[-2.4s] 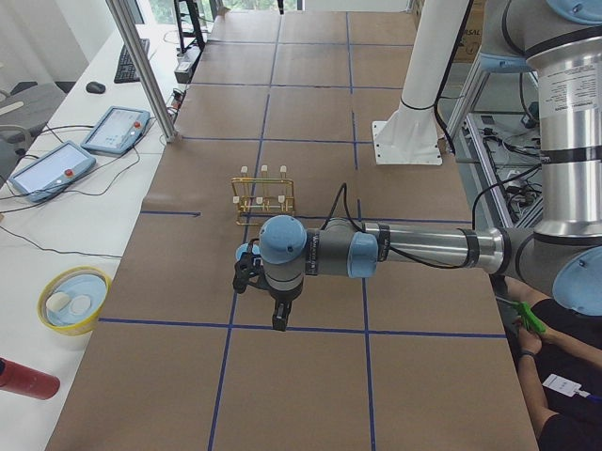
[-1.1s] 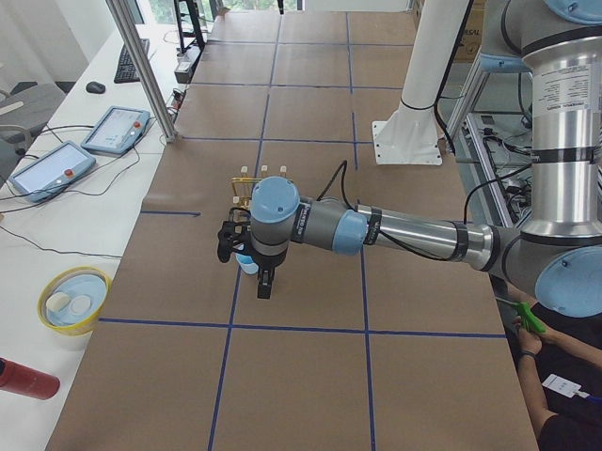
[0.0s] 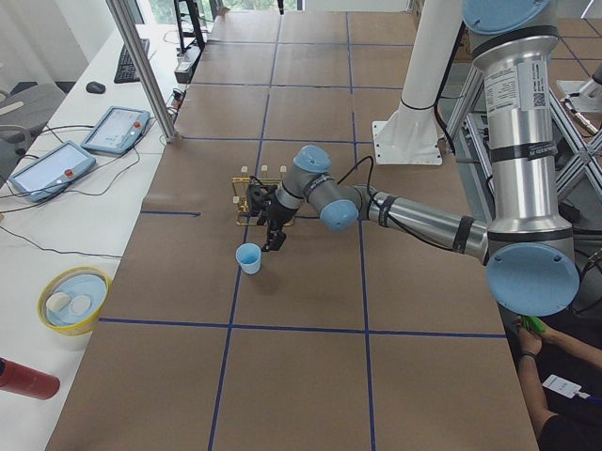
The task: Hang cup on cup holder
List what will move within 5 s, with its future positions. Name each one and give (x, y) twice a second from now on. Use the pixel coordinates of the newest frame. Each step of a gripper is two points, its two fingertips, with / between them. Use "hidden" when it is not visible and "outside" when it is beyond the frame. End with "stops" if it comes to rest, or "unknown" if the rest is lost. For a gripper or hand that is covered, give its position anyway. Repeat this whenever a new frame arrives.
robot's left gripper: (263, 252)/(259, 227) (271, 258)/(265, 236) (264, 261)/(257, 238) (266, 264)/(260, 241) (264, 268)/(257, 246) (261, 267)/(255, 245) (258, 272)/(252, 250) (259, 274)/(252, 253) stops

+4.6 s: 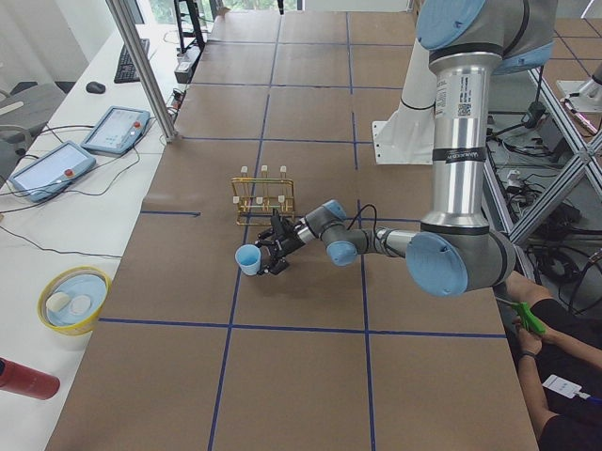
light blue cup: (248, 259) (248, 259) (248, 259) (248, 259) (245, 257) (241, 256) (239, 242) (239, 227) (245, 211) (250, 197) (256, 187)
robot's left gripper: (257, 273)/(250, 251) (255, 277)/(249, 256) (254, 278)/(247, 257) (250, 276)/(243, 255) (247, 277)/(240, 257) (241, 274)/(236, 258) (235, 262)/(231, 245) (239, 242)/(238, 222) (246, 218)/(244, 196) (250, 197)/(243, 177) (255, 178)/(245, 167)

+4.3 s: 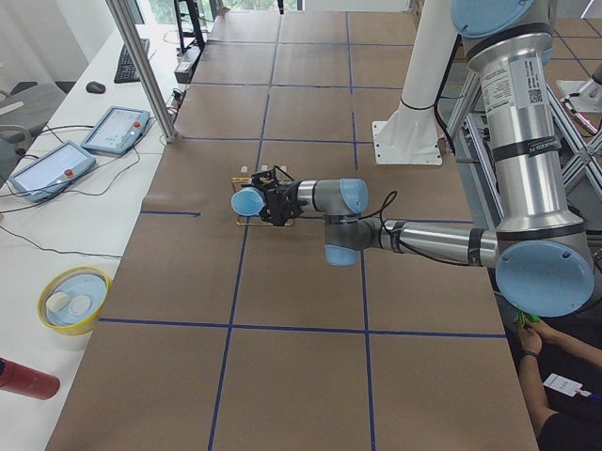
light blue cup: (247, 202) (253, 191) (259, 180) (264, 171) (265, 174) (266, 177) (267, 179) (267, 182) (270, 184) (275, 189) (279, 199)
robot's left gripper: (248, 207)/(243, 186) (253, 185)/(243, 169) (258, 173)/(247, 167) (265, 164)/(256, 168) (267, 164)/(262, 175) (262, 171)/(259, 186) (258, 173)/(256, 189) (259, 178)/(257, 194) (264, 179)/(262, 195) (266, 181)/(264, 197) (269, 180)/(267, 202)

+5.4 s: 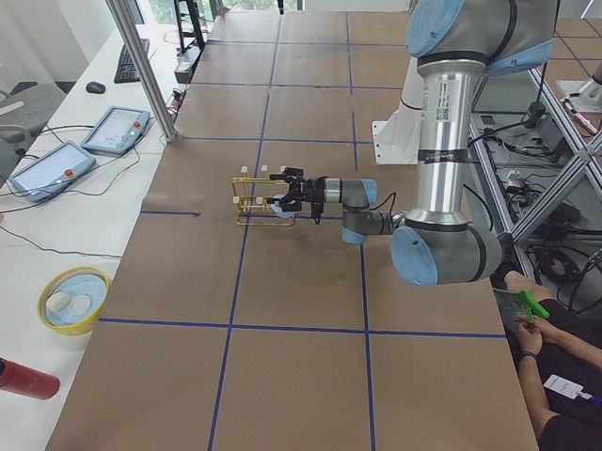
green-handled tool: (530, 303) (530, 307) (530, 310) (528, 310) (526, 306) (523, 302) (527, 308) (531, 317) stops
robot's left gripper: (272, 175)/(268, 194) (278, 170)/(269, 177) (267, 179)/(254, 169) (253, 207)/(239, 184) (243, 252)/(228, 220) (253, 295)/(242, 261) (272, 333)/(269, 297) (295, 354)/(299, 319) (302, 335)/(308, 301) (300, 323)/(307, 289) (292, 324)/(297, 290)

